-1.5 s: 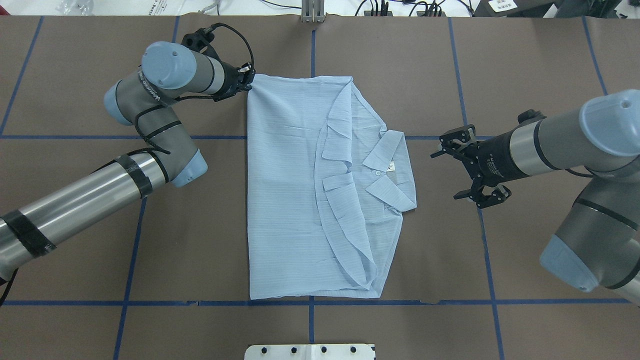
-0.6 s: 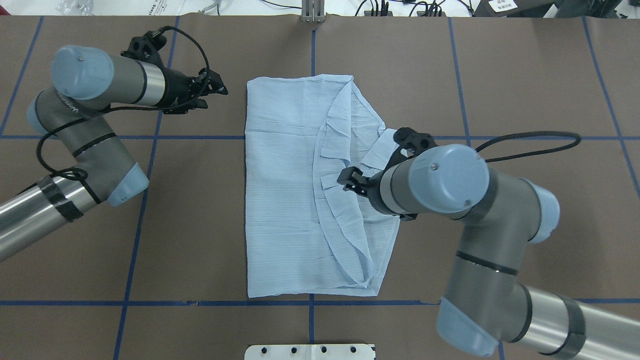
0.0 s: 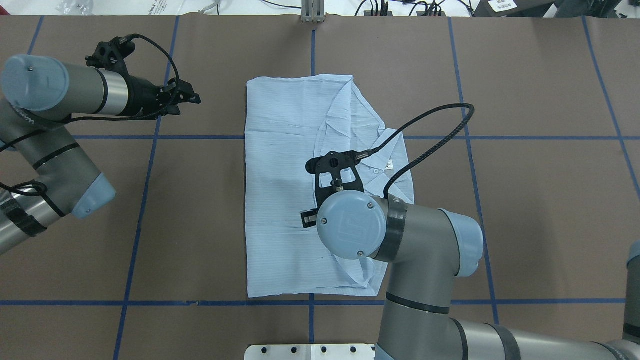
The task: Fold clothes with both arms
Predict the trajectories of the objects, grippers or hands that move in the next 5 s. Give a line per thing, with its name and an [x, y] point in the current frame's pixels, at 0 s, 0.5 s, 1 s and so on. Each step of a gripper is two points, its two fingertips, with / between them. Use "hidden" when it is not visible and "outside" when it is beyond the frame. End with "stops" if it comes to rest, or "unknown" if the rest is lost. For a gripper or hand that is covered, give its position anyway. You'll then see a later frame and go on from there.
robot's left gripper: [179, 111]/[198, 100] [158, 122]/[177, 113] [154, 124]/[173, 115] [154, 125]/[174, 116] [155, 126]/[174, 116] [157, 126]/[176, 116] [157, 125]/[177, 115] [158, 124]/[177, 114] [159, 122]/[179, 111] [159, 121]/[178, 110] [153, 124]/[172, 113]
robot's right gripper: [319, 214]/[360, 205] [326, 232]/[359, 209] [330, 252]/[359, 226] [334, 257]/[362, 230] [336, 261]/[364, 235] [337, 265]/[364, 238] [345, 265]/[373, 239] [370, 262]/[397, 234] [410, 271]/[438, 243] [386, 262]/[417, 236] [349, 244]/[378, 220]

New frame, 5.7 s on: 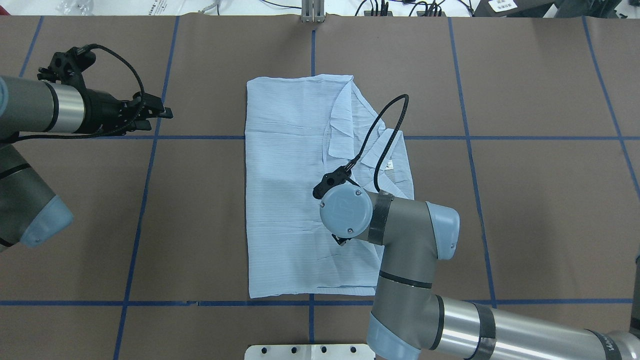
robot's right gripper: [353, 233]/[382, 209] [378, 214]/[406, 191] [409, 214]/[439, 191] [396, 218]/[433, 205] [370, 249]/[409, 264] [360, 262]/[383, 291] [365, 258]/[382, 282] [368, 259]/[384, 283] [366, 263]/[381, 284] [364, 269]/[364, 270] [361, 268]/[361, 268]

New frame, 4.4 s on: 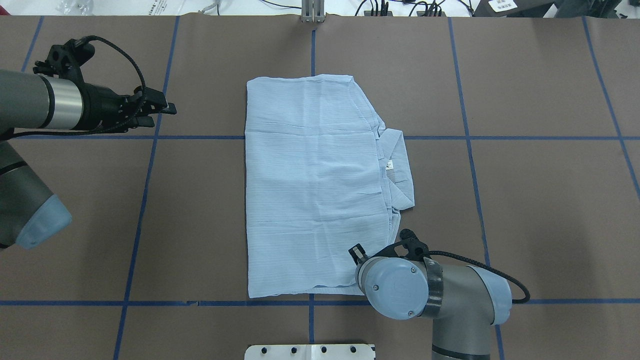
light blue shirt: [319, 186] [319, 186] [319, 186] [319, 186] [319, 186] [319, 186] [319, 186] [319, 186] [320, 185] [320, 184] [321, 166]
robot's left gripper: [154, 121]/[174, 109] [153, 120]/[174, 108] [157, 121]/[177, 108] [180, 147]/[199, 131] [219, 221]/[239, 205] [238, 278]/[258, 263] [243, 289]/[262, 276] [246, 291]/[261, 279] [250, 290]/[259, 282] [261, 270]/[261, 270] [254, 198]/[254, 198]
robot's right gripper: [365, 269]/[367, 271] [361, 268]/[361, 268] [365, 270]/[365, 270] [368, 277]/[369, 277] [370, 278]/[370, 278] [370, 278]/[370, 279] [369, 279]/[369, 279] [369, 279]/[369, 279] [369, 279]/[369, 279] [369, 271]/[370, 272] [384, 223]/[384, 224]

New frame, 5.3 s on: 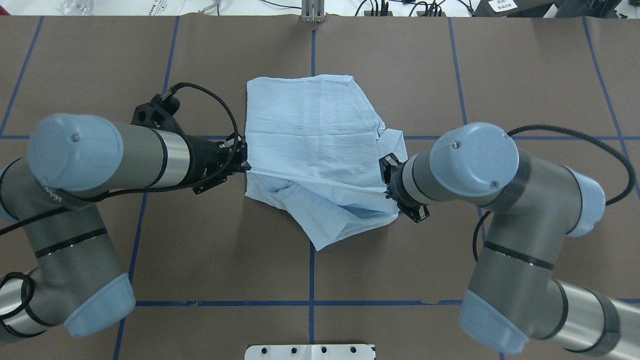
light blue shirt: [320, 156] [322, 146] [320, 137] [319, 130] [317, 125] stops
robot's left gripper: [246, 166]/[246, 166] [241, 122]/[241, 122] [240, 91]/[240, 91] [243, 74]/[243, 74] [246, 68]/[246, 68] [241, 66]/[241, 66] [228, 63]/[242, 53] [208, 58]/[236, 39] [186, 71]/[215, 52] [154, 91]/[183, 74] [149, 95]/[179, 78]
robot's right gripper: [389, 194]/[389, 194] [383, 137]/[383, 138] [372, 100]/[372, 101] [365, 78]/[365, 78] [360, 72]/[360, 72] [358, 71]/[361, 74] [358, 60]/[370, 70] [351, 40]/[377, 62] [335, 67]/[361, 90] [315, 88]/[341, 111] [312, 117]/[339, 140]

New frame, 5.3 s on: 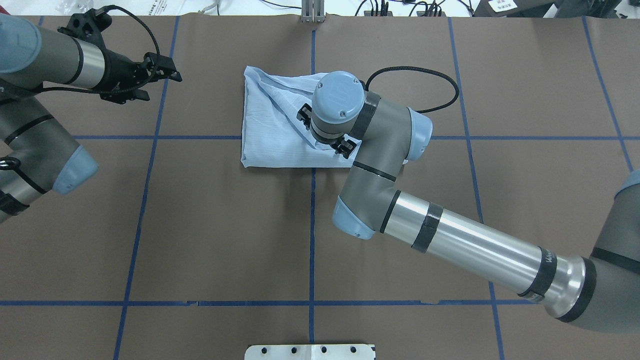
robot's left gripper: [150, 96]/[179, 79] [149, 96]/[179, 79] [150, 97]/[179, 80] [150, 97]/[180, 80] [151, 97]/[181, 80] [152, 97]/[182, 79] [152, 98]/[181, 79] [152, 98]/[181, 79] [152, 99]/[180, 80] [151, 97]/[180, 79] [119, 104]/[151, 99]
robot's right gripper: [311, 128]/[337, 149] [307, 126]/[332, 146] [303, 122]/[328, 140] [306, 130]/[321, 142] [313, 131]/[313, 131] [330, 101]/[330, 101] [338, 74]/[338, 74] [345, 76]/[345, 76] [336, 71]/[354, 76] [348, 57]/[381, 66] [421, 82]/[456, 91]

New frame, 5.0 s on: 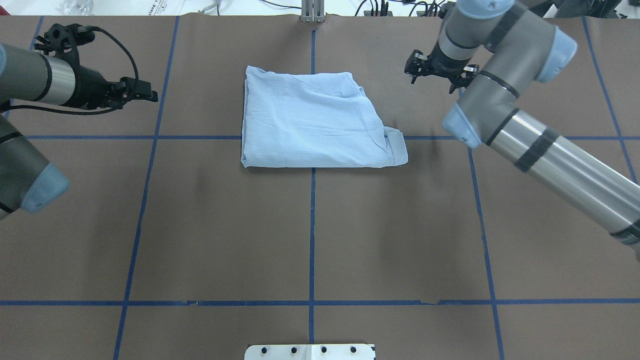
robot's left gripper: [122, 104]/[154, 98] [33, 98]/[66, 109] outside outside outside outside outside outside outside outside outside
robot's right gripper: [417, 81]/[452, 90] [522, 99]/[560, 105] [633, 138]/outside outside outside outside outside outside outside outside outside

